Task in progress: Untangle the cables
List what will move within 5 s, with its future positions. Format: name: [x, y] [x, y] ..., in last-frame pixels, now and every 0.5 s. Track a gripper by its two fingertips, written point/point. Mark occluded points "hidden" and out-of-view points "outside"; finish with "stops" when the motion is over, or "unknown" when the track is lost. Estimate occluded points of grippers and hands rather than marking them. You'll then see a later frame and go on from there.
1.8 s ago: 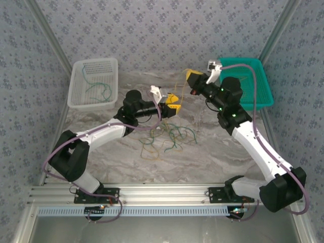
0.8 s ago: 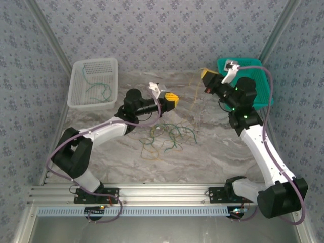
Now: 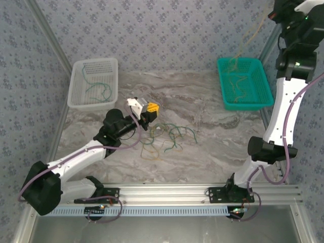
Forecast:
yellow cable: [251, 33] [256, 76] [245, 90] [242, 88] [240, 86] [238, 85] [237, 85] [237, 89] stops
robot's left gripper: [157, 106]/[159, 107] [157, 107]/[158, 109] [156, 109]/[157, 110] [159, 114]/[160, 115] [164, 115]/[165, 116] [164, 115]/[165, 115] [162, 113]/[163, 114] [158, 110]/[163, 113] [143, 105]/[151, 107] [133, 117]/[143, 118] [148, 123]/[157, 125]
robot's right gripper: outside [281, 47]/[282, 47] [260, 75]/[260, 75] [259, 80]/[259, 80] [251, 73]/[251, 73] [246, 79]/[246, 79] [246, 67]/[247, 68] [245, 73]/[253, 79] [221, 73]/[232, 78] [172, 125]/[180, 120] [177, 134]/[185, 128]

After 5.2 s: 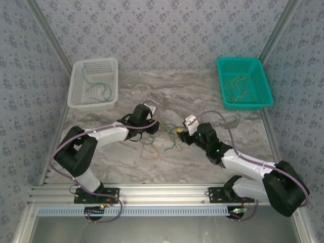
yellow cable: [162, 132] [160, 130] [153, 124] [143, 121] [141, 120] [142, 119] [143, 119] [147, 120] [154, 121] [163, 112] [167, 111]
green cable: [165, 130] [164, 129] [155, 126] [142, 126] [140, 127] [143, 128] [145, 129] [150, 132] [157, 134] [166, 124] [168, 122]
green cable: [169, 137] [169, 137] [164, 138] [162, 140] stops
robot's left gripper: [152, 123]/[157, 125] [154, 121]/[154, 121] [149, 111]/[149, 111] [144, 106]/[144, 106] [142, 110]/[142, 110] [143, 101]/[143, 101] [142, 99]/[142, 99] [150, 103]/[150, 103] [156, 106]/[156, 106] [133, 99]/[144, 103] [146, 104]/[155, 108]
robot's right gripper: [179, 129]/[187, 123] [181, 126]/[191, 121] [183, 125]/[193, 120] [182, 126]/[192, 121] [181, 127]/[191, 121] [170, 125]/[179, 117] [163, 124]/[171, 115] [164, 114]/[172, 104] [155, 106]/[155, 106] [160, 93]/[161, 93] [169, 81]/[170, 81]

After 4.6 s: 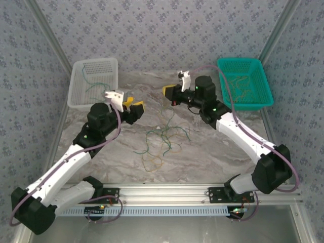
yellow cable: [165, 110] [168, 111] [171, 111] [172, 111] [173, 111] [175, 111] [173, 110] [171, 110] [170, 110] [172, 108] [174, 108]
green cable: [168, 121] [169, 122] [170, 123] [171, 123] [172, 124] [174, 125] [171, 125] [171, 125] [168, 124] [163, 121] [162, 117]
robot's left gripper: [133, 99]/[143, 103] [150, 105]/[159, 109] [164, 107]/[171, 111] [167, 111]/[171, 113] [148, 105]/[155, 109] [178, 124]/[180, 128] [169, 108]/[173, 114] [168, 105]/[172, 111] [174, 106]/[175, 108] [173, 108]/[173, 108] [170, 111]/[170, 111]
robot's right gripper: [163, 89]/[163, 89] [170, 83]/[170, 83] [172, 88]/[173, 88] [174, 88]/[174, 88] [179, 89]/[180, 89] [178, 88]/[178, 88] [176, 87]/[177, 87] [173, 87]/[173, 87] [171, 88]/[171, 88] [184, 86]/[184, 86] [189, 91]/[189, 92]

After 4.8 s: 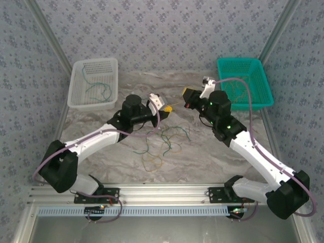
yellow cable: [173, 108] [176, 108] [180, 107] [182, 107] [179, 106] [177, 104] [174, 105] [171, 108] [167, 117] [166, 127] [167, 127]
green cable: [161, 118] [163, 114] [165, 110] [167, 106] [166, 103] [164, 100] [165, 103] [166, 110] [160, 119] [157, 132] [160, 131]
robot's left gripper: [171, 109]/[171, 109] [167, 111]/[167, 111] [163, 111]/[163, 111] [162, 110]/[162, 111] [157, 111]/[161, 116] [148, 112]/[155, 121] [140, 109]/[151, 125] [130, 106]/[142, 114] [127, 106]/[139, 114] [138, 111]/[149, 125] [152, 116]/[159, 130]
robot's right gripper: [186, 89]/[186, 89] [198, 93]/[199, 93] [210, 97]/[211, 97] [212, 98]/[212, 99] [199, 88]/[200, 88] [196, 78]/[197, 78] [189, 77]/[190, 77] [178, 84]/[179, 83] [163, 99]/[163, 99] [162, 110]/[162, 109] [161, 117]/[161, 116]

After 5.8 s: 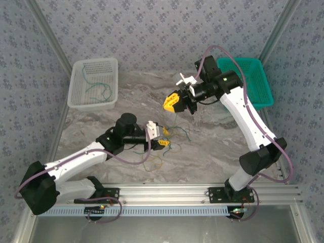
yellow cable: [169, 127] [170, 126] [171, 126] [171, 128] [169, 131] [167, 134] [170, 130] [174, 126] [172, 110] [165, 97] [158, 98]
green cable: [164, 131] [164, 129] [165, 128] [165, 130] [165, 134] [165, 139] [171, 142] [178, 143] [163, 118] [153, 104] [146, 100]
robot's left gripper: [168, 134]/[169, 142] [165, 130]/[167, 138] [152, 126]/[157, 140] [151, 121]/[157, 136] [154, 118]/[159, 134] [162, 117]/[165, 134] [164, 118]/[167, 136] [171, 133]/[171, 136] [156, 118]/[156, 118] [138, 106]/[138, 106] [132, 103]/[132, 103]
robot's right gripper: [165, 108]/[164, 108] [166, 107]/[166, 106] [169, 106]/[169, 105] [168, 113]/[168, 112] [167, 115]/[167, 114] [162, 117]/[161, 117] [162, 113]/[162, 113] [169, 103]/[169, 103] [179, 94]/[179, 94] [175, 81]/[175, 81] [174, 83]/[174, 83]

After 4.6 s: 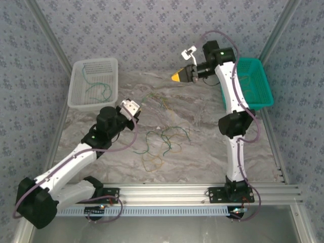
yellow cable: [164, 95] [156, 98] [170, 98] [205, 101] [212, 105] [216, 107] [216, 108] [212, 109] [205, 104] [210, 87] [243, 55]
green cable: [152, 102] [145, 99] [141, 98] [104, 86] [96, 83] [93, 84] [92, 87] [93, 89] stops
robot's left gripper: [139, 107]/[139, 107] [128, 101]/[128, 101] [120, 99]/[120, 99] [93, 97]/[93, 97] [84, 88]/[84, 88] [77, 85]/[77, 85] [82, 91]/[88, 87] [99, 84]/[111, 80] [160, 108]/[173, 122] [172, 108]/[183, 124] [157, 112]/[170, 127]
robot's right gripper: [172, 79]/[172, 79] [175, 89]/[176, 89] [197, 94]/[197, 94] [220, 89]/[220, 89] [225, 87]/[225, 87] [227, 88]/[228, 88] [226, 88]/[226, 88] [224, 84]/[225, 84] [206, 89]/[206, 89] [217, 65]/[218, 65] [270, 7]/[271, 7]

